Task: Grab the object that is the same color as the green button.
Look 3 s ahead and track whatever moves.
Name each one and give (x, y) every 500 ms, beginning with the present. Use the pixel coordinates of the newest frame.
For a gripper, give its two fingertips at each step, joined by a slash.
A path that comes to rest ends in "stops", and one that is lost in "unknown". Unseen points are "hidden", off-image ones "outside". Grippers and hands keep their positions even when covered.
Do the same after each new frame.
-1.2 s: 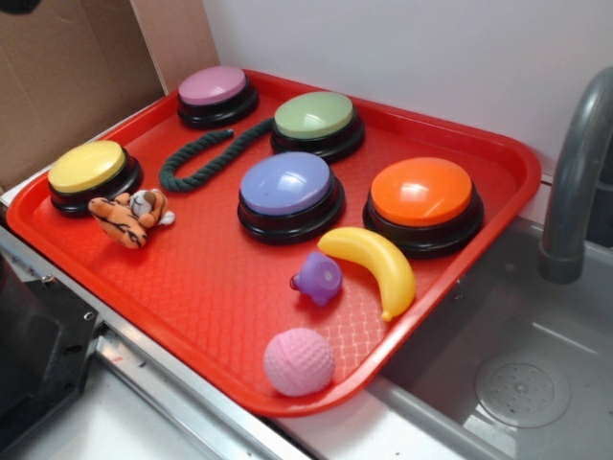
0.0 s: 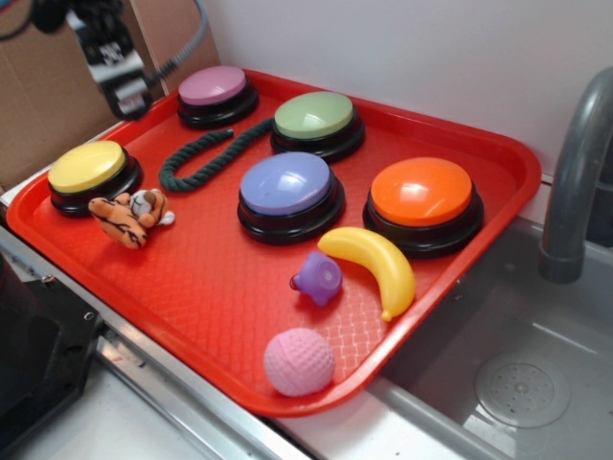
dark green rope: (208, 159) (208, 159) (208, 159) (209, 160) (209, 161) (197, 155) (173, 131)
robot's right gripper: (114, 62)/(140, 102) (155, 107)/(178, 147) (178, 142)/(200, 179) (195, 168)/(214, 203) (202, 173)/(212, 192) (187, 177)/(194, 188) (161, 106)/(172, 115)

